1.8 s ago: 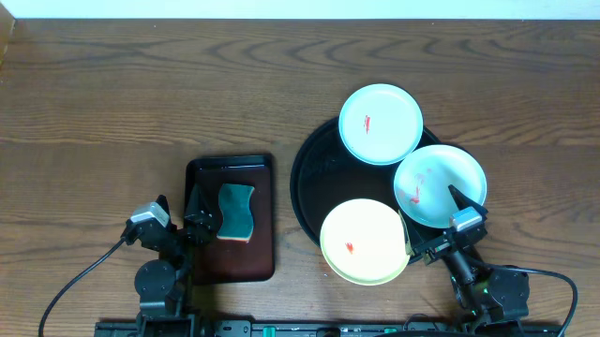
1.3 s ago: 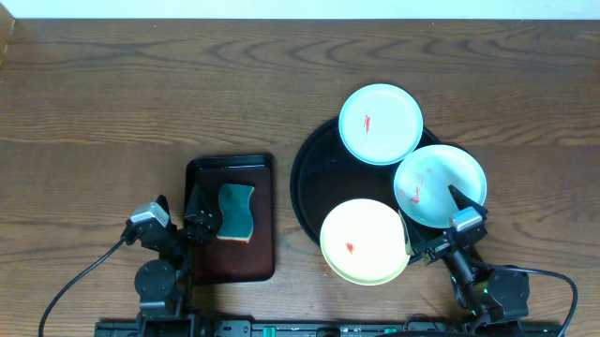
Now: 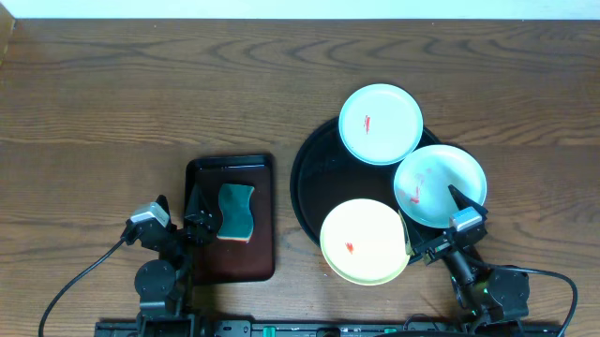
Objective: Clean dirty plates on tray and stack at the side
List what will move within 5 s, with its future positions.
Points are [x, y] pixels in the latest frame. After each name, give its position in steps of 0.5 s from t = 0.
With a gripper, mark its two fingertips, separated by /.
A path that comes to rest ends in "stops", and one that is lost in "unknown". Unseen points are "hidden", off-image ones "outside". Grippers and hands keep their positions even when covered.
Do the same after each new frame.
robot's left gripper: [164, 194]/[196, 186] [164, 194]/[196, 186] [164, 194]/[196, 186] [164, 194]/[196, 186] [164, 194]/[196, 186] [164, 194]/[196, 186] [164, 194]/[196, 186] [164, 194]/[196, 186] [176, 192]/[205, 186] [189, 185]/[216, 186] [180, 169]/[211, 161]
robot's right gripper: [402, 209]/[449, 188] [402, 209]/[449, 188] [402, 209]/[449, 188] [402, 209]/[449, 188] [402, 209]/[449, 188] [402, 209]/[449, 188] [402, 209]/[449, 188] [402, 210]/[448, 188] [401, 210]/[447, 189] [404, 214]/[451, 185] [406, 186]/[452, 164]

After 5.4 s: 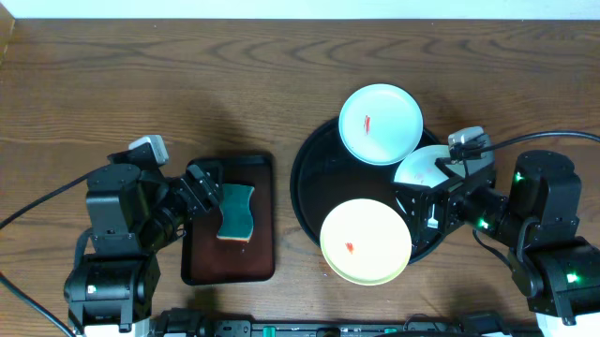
robot's left gripper: [185, 169]/[217, 157] [188, 175]/[227, 162] [189, 187]/[229, 173] [189, 190]/[230, 178] [191, 193]/[232, 181] [192, 195]/[233, 183] [208, 201]/[248, 192] [199, 198]/[241, 186] [216, 205]/[241, 198] [245, 204]/[249, 204] [227, 195]/[250, 191]
robot's right gripper: [394, 185]/[436, 163] [391, 196]/[431, 177] [388, 194]/[428, 178] [389, 198]/[427, 184] [388, 201]/[426, 187] [382, 201]/[418, 189] [387, 206]/[422, 201] [388, 205]/[431, 205] [392, 201]/[425, 203] stops

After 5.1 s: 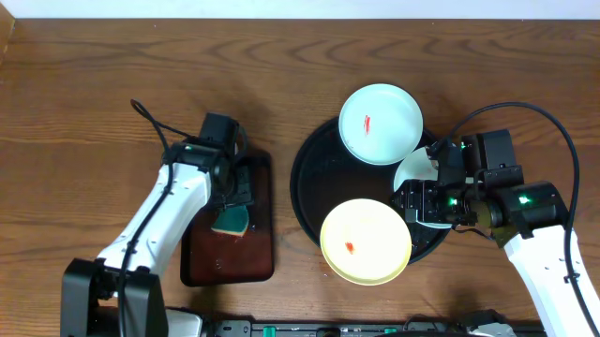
green and yellow sponge: [232, 208] [233, 213] [232, 214] [232, 214] [231, 214] [230, 213] [228, 208] [226, 204] [227, 202] [233, 199] [278, 194]
yellow plate: [366, 242] [366, 242] [366, 242] [366, 242] [366, 242] [366, 242] [366, 242] [366, 242] [359, 227] [353, 212] [356, 211]
robot's left gripper: [225, 194]/[250, 190] [233, 215]/[238, 214] [222, 211]/[246, 207] [220, 188]/[243, 185] [232, 189]/[235, 189] [218, 203]/[241, 201] [233, 204]/[236, 204] [229, 196]/[232, 196] [223, 188]/[225, 187] [233, 189]/[235, 189] [280, 178]/[282, 178]
robot's right gripper: [392, 200]/[425, 202] [391, 200]/[425, 203] [391, 200]/[425, 202] [391, 200]/[425, 202] [390, 200]/[426, 202] [390, 200]/[426, 202] [390, 202]/[427, 205] [390, 221]/[418, 223] [398, 242]/[403, 243] [396, 209]/[396, 209] [397, 213]/[397, 213]

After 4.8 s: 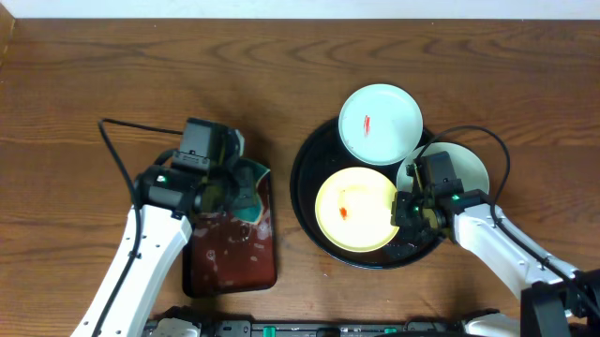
green and yellow sponge: [247, 192] [313, 196] [345, 204] [357, 203] [363, 207] [340, 203] [353, 206] [355, 208] [338, 208] [318, 206] [287, 195]
yellow plate: [358, 210] [355, 212] [354, 212] [356, 212] [356, 213] [351, 213] [351, 214] [351, 215] [349, 216] [349, 217] [360, 224]
robot's left gripper: [250, 181]/[253, 181] [315, 189]/[318, 189] [350, 201]/[352, 201] [362, 199]/[364, 199] [371, 205]/[374, 205] [326, 201]/[328, 201] [332, 200]/[334, 200] [369, 207]/[371, 207] [347, 220]/[349, 220] [313, 204]/[316, 204] [283, 184]/[285, 183]
robot's right gripper: [399, 212]/[399, 212] [394, 214]/[394, 214] [395, 213]/[395, 213] [395, 213]/[395, 213] [396, 213]/[396, 213] [392, 216]/[392, 216] [391, 217]/[391, 217] [393, 217]/[393, 217] [392, 218]/[392, 218] [390, 220]/[390, 220] [401, 225]/[401, 225]

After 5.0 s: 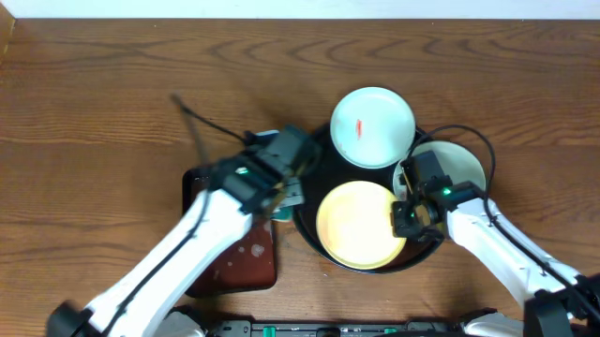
green and yellow sponge: [285, 195] [229, 216] stops
yellow plate: [361, 225] [366, 193] [367, 189] [365, 184] [366, 182] [367, 180] [367, 180] [367, 180] [367, 180] [366, 180] [415, 153]
robot's left gripper: [278, 183]/[280, 183] [225, 205]/[227, 204] stops
robot's right gripper: [405, 224]/[405, 224] [407, 181]/[407, 181] [402, 175]/[402, 175] [391, 174]/[391, 174] [388, 172]/[388, 172] [389, 171]/[389, 171] [389, 171]/[389, 171] [389, 171]/[389, 171] [389, 171]/[389, 171] [390, 173]/[390, 173] [462, 154]/[462, 154]

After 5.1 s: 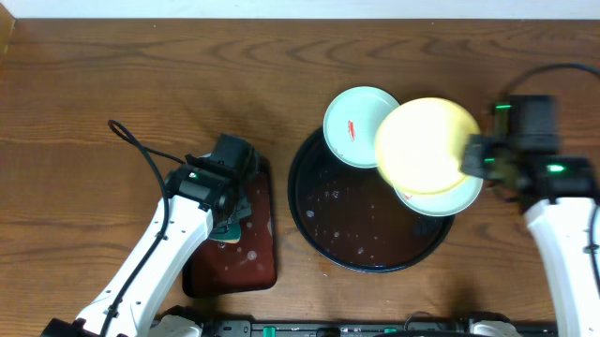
green and yellow sponge: [229, 217] [229, 217] [229, 217] [229, 217] [229, 217] [229, 217] [229, 217] [229, 217] [241, 214] [277, 205] [315, 196]
yellow plate: [427, 146] [523, 153] [543, 176] [532, 185] stops
mint plate with red smears: [438, 174] [438, 174] [438, 174] [438, 174] [439, 171] [440, 169] [396, 189] [362, 208] [355, 214] [355, 217] [358, 219]
robot's left gripper: [224, 206]/[226, 205] [224, 206]/[226, 205] [224, 206]/[226, 205] [224, 206]/[226, 205] [224, 206]/[226, 205] [224, 206]/[226, 205] [224, 206]/[226, 205] [224, 205]/[226, 205] [240, 200]/[243, 199] [270, 195]/[272, 194] [330, 201]/[333, 201]
robot's right gripper: [484, 153]/[484, 153] [587, 177]/[587, 177] [569, 206]/[576, 215] [520, 152]/[542, 170] [481, 161]/[499, 165] [486, 179]/[486, 179] [435, 185]/[435, 185] [397, 212]/[408, 214] [397, 214]/[407, 214] [397, 215]/[397, 215] [398, 214]/[398, 214]

